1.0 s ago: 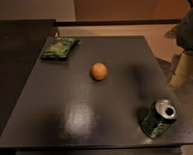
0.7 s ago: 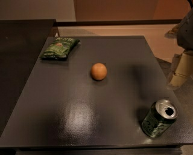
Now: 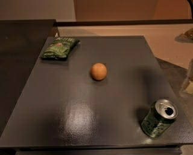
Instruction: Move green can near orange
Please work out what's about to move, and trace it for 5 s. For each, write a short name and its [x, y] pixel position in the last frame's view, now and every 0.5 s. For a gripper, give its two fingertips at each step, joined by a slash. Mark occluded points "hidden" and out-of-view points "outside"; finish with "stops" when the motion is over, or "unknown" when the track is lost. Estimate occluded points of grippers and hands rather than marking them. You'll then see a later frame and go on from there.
green soda can: [160, 119] [160, 119] [160, 119] [160, 119] [160, 119] [159, 119] [158, 113] [153, 100] [143, 80] [132, 68] [125, 66]
robot gripper: [176, 39]/[182, 94] [174, 52]/[184, 108] [173, 65]/[186, 122] [168, 76]/[184, 133] [158, 83]/[172, 138] [150, 92]/[160, 135] [148, 94]/[154, 122] [144, 84]/[149, 108] [136, 63]/[137, 85] [126, 53]/[125, 71] [120, 52]/[119, 67]

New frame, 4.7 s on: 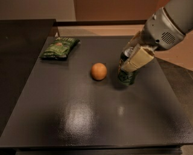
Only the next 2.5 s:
green soda can: [128, 66] [123, 67] [121, 67] [120, 68] stops
robot gripper: [123, 51]/[121, 68] [119, 52]/[117, 66] [117, 53]/[115, 67] [116, 55]/[114, 69] [115, 55]/[113, 69] [117, 50]/[114, 74]

